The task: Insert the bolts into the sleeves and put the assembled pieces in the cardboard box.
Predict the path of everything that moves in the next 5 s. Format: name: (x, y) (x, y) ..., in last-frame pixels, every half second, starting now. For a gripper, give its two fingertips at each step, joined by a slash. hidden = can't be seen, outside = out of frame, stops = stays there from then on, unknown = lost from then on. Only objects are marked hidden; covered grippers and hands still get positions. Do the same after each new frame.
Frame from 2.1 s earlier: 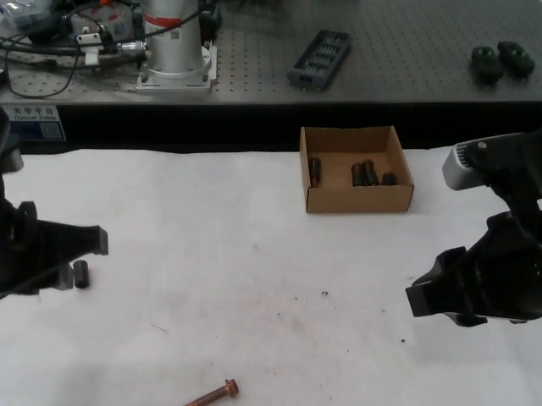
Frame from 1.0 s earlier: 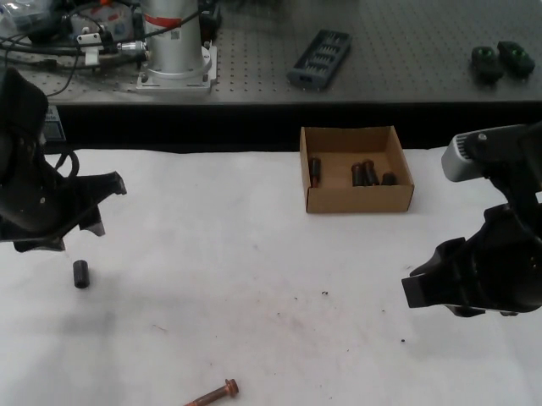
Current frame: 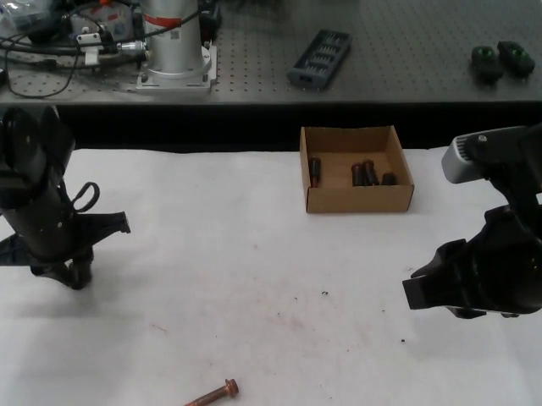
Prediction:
black cylindrical sleeve: (81, 274) (161, 262) (312, 277) (356, 334) (382, 345) (407, 355) (422, 361) stops
rusty flange bolt: (210, 397) (210, 397) (210, 397) (210, 397) (210, 397) (210, 397) (210, 397) (210, 397) hidden hidden (291, 270)
robot's left gripper: (67, 280)/(90, 273) (141, 252)/(154, 247) (297, 264)/(311, 258) (349, 331)/(379, 321) (288, 326)/(320, 334) (209, 270)/(234, 292) (190, 353)/(212, 379) (201, 366)/(221, 392) (210, 396)/outside (209, 397)/(214, 403) (266, 337)/(274, 339)
robot's right gripper: (426, 278)/(456, 272) (489, 255)/(523, 251) (538, 281)/outside (537, 280)/outside (530, 284)/outside (526, 304)/outside (527, 310)/outside (526, 310)/outside (524, 311)/outside (521, 311)/outside (496, 327)/(526, 332)

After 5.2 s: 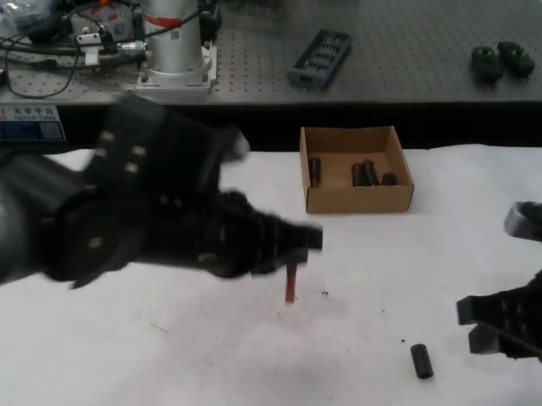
black cylindrical sleeve: (422, 361) (422, 361) (422, 361) (424, 361) hidden (373, 322) (362, 298) (347, 276) (329, 267) (324, 276) (316, 269)
rusty flange bolt: (291, 270) (244, 170) (207, 140) (216, 144) (232, 92) (282, 111) (314, 144) (328, 170) (319, 179) (306, 194) (300, 199)
robot's left gripper: (291, 249)/(299, 249) (233, 157)/(239, 152) (201, 134)/(207, 128) (208, 136)/(214, 131) (219, 107)/(224, 101) (279, 119)/(282, 113) (337, 134)/(339, 128) (327, 157)/(331, 154) (319, 170)/(324, 169) (299, 178)/(303, 177) (301, 191)/(306, 190)
robot's right gripper: (481, 341)/(510, 347) (415, 346)/(443, 347) (415, 362)/(442, 362) (420, 369)/(441, 369) (394, 346)/(403, 344) (372, 333)/(376, 327) (359, 318)/(362, 312) (349, 285)/(352, 280) (325, 275)/(328, 272) (320, 289)/(324, 287) (312, 281)/(315, 279)

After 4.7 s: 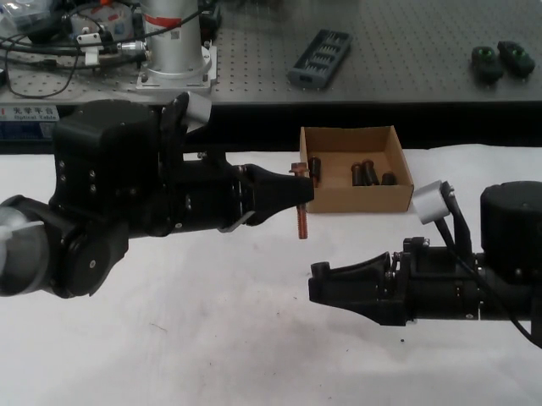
black cylindrical sleeve: (322, 279) (312, 263) (309, 258) (307, 253) (306, 251) (306, 254) (306, 256) (305, 256) (303, 252) (300, 247) (297, 249)
rusty flange bolt: (301, 200) (299, 199) (300, 197) (300, 196) (300, 194) (299, 192) (298, 190) (298, 195) (298, 206) (296, 214) (292, 220)
robot's left gripper: (302, 192)/(306, 191) (300, 190)/(305, 190) (300, 190)/(305, 189) (301, 186)/(305, 185) (298, 183)/(302, 182) (297, 178)/(302, 177) (296, 187)/(301, 185) (297, 182)/(302, 180) (300, 199)/(304, 197) (294, 209)/(296, 208) (281, 212)/(283, 210)
robot's right gripper: (319, 287)/(322, 284) (309, 269)/(313, 267) (307, 274)/(311, 271) (306, 268)/(309, 267) (303, 258)/(307, 256) (303, 269)/(307, 268) (302, 263)/(306, 262) (302, 264)/(306, 262) (300, 254)/(304, 252) (296, 257)/(298, 256) (294, 255)/(295, 253)

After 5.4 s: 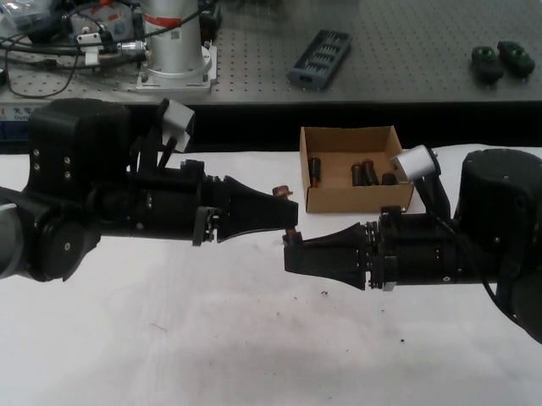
black cylindrical sleeve: (295, 250) (291, 231) (321, 184) (341, 119) (338, 148) (335, 177) (330, 177) stops
rusty flange bolt: (288, 224) (293, 240) (323, 195) (342, 125) (338, 153) (335, 181) (329, 181) stops
robot's left gripper: (290, 220)/(292, 218) (293, 237)/(306, 228) (273, 145)/(292, 140) (148, 126)/(164, 127) (103, 239)/(118, 241) (108, 206)/(123, 209) (159, 140)/(172, 140) (276, 204)/(277, 204) (275, 246)/(276, 247) (273, 245)/(274, 245) (250, 187)/(250, 188)
robot's right gripper: (291, 254)/(292, 253) (287, 235)/(288, 233) (321, 183)/(324, 183) (339, 122)/(344, 123) (349, 147)/(355, 148) (350, 154)/(373, 162) (359, 111)/(361, 111) (373, 243)/(376, 242) (394, 226)/(397, 226) (419, 208)/(423, 209) (506, 164)/(509, 165)

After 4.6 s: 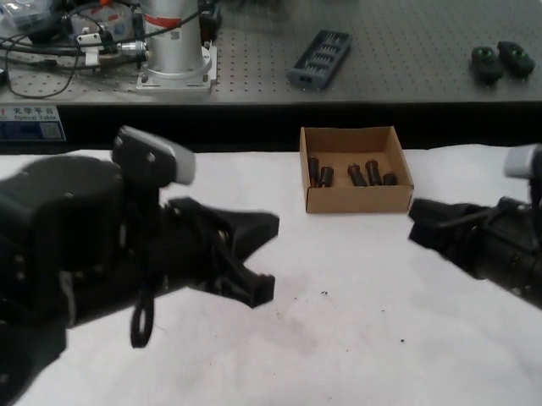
robot's left gripper: (271, 234)/(272, 234) (211, 248)/(212, 248) (113, 381)/(114, 381) (65, 346)/(66, 346) (45, 333)/(46, 334) stops
robot's right gripper: (431, 196)/(435, 197) (525, 182)/(528, 183) outside outside stops

